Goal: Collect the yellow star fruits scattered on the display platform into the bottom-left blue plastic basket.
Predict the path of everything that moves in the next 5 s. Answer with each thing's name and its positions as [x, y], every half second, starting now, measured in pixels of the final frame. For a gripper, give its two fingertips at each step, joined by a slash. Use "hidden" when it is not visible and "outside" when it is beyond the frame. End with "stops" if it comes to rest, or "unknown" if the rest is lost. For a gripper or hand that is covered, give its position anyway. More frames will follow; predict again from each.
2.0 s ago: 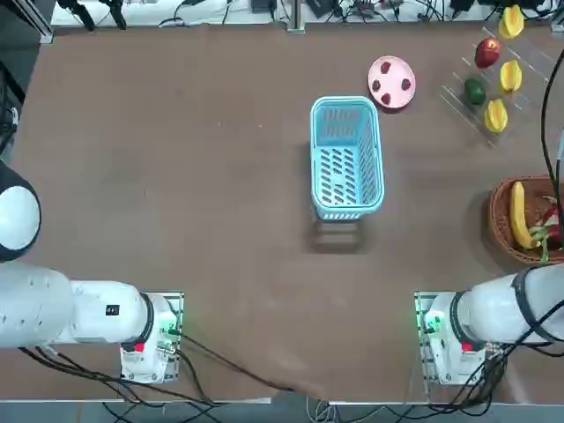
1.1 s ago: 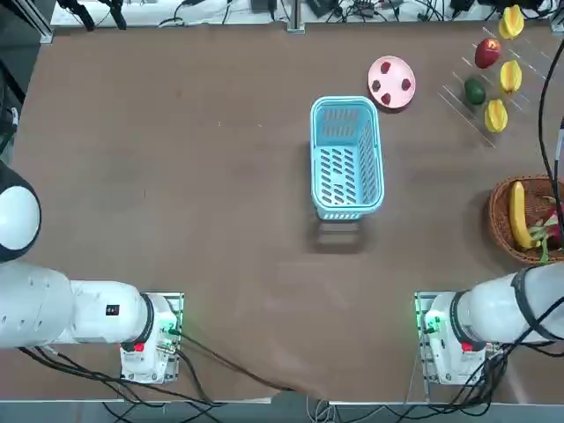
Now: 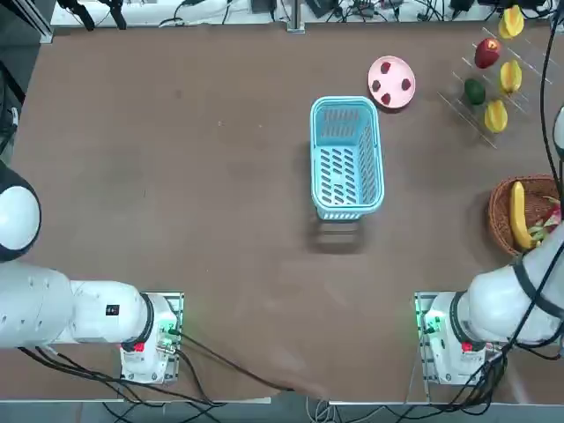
right gripper: [510, 6]/[538, 9] [517, 14]/[545, 16] [526, 15]/[552, 18] [524, 16]/[550, 19] [522, 18]/[548, 21] [516, 19]/[541, 23] [510, 19]/[536, 22] [512, 18]/[532, 18] [514, 16]/[526, 16] stops

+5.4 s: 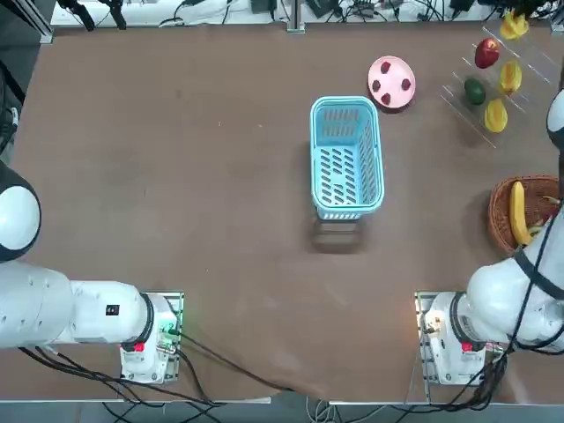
yellow star fruit: [514, 25] [460, 45] [411, 86] [369, 134] [342, 177] [329, 198] stops
right gripper: [515, 16]/[525, 17] [460, 34]/[470, 36] [409, 75]/[419, 78] [366, 124]/[375, 127] [355, 126]/[374, 134] [378, 100]/[404, 112] [441, 69]/[469, 77] [482, 58]/[511, 65] [512, 66]/[540, 70] [518, 68]/[543, 72] [514, 66]/[539, 72]

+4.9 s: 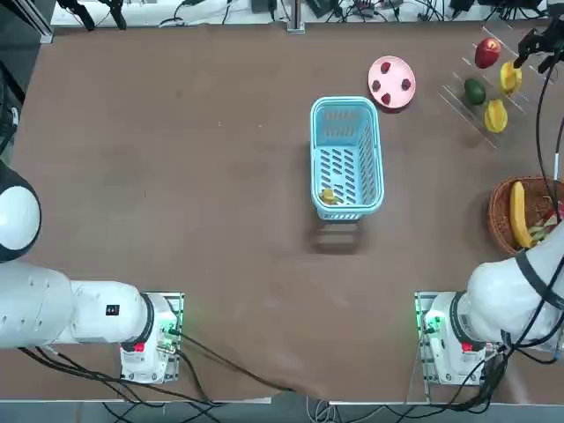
yellow star fruit: [510, 77] [510, 77] [510, 77] [510, 77] [509, 77] [507, 76] [493, 77] [464, 80] [436, 82] [409, 111] [383, 148]
right gripper: [516, 67]/[540, 72] [510, 64]/[534, 71] [505, 63]/[528, 71] [504, 65]/[526, 73] [505, 67]/[522, 74] [506, 67]/[518, 72] [492, 67]/[502, 71] [463, 68]/[474, 72] [435, 69]/[445, 73] [409, 83]/[423, 90] [385, 100]/[404, 112]

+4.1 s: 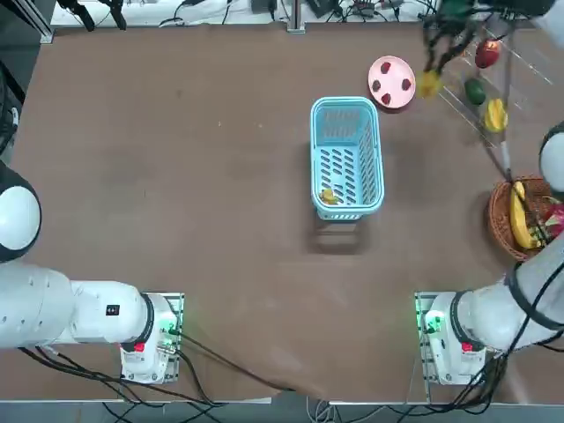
yellow star fruit: [429, 83] [403, 120] [376, 157] [350, 195] stops
right gripper: [427, 70]/[438, 73] [403, 87]/[418, 95] [379, 105]/[399, 117] [355, 123]/[379, 139] [392, 108]/[417, 121] [429, 93]/[454, 103] [465, 78]/[492, 85] [480, 88]/[505, 94] [488, 99]/[512, 104] [492, 105]/[515, 111] [493, 109]/[515, 115]

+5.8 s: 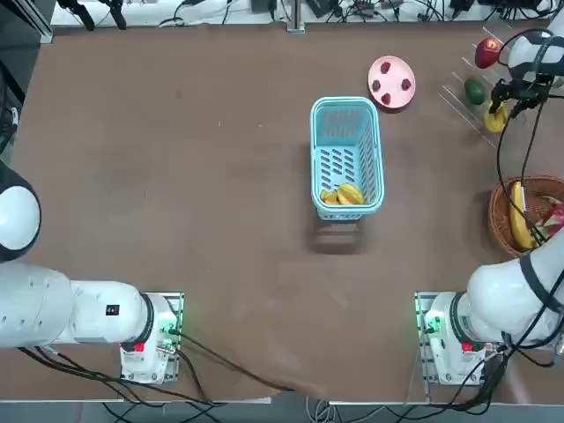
yellow star fruit: [495, 115] [496, 115] [498, 106] [484, 99] [424, 99] [370, 112] [335, 165] stops
right gripper: [492, 113]/[512, 117] [494, 114]/[507, 116] [496, 102]/[508, 104] [483, 93]/[494, 95] [422, 90]/[433, 94] [370, 95]/[380, 102] [340, 124]/[354, 137] [356, 103]/[380, 119] [431, 66]/[462, 76] [487, 38]/[523, 44] outside

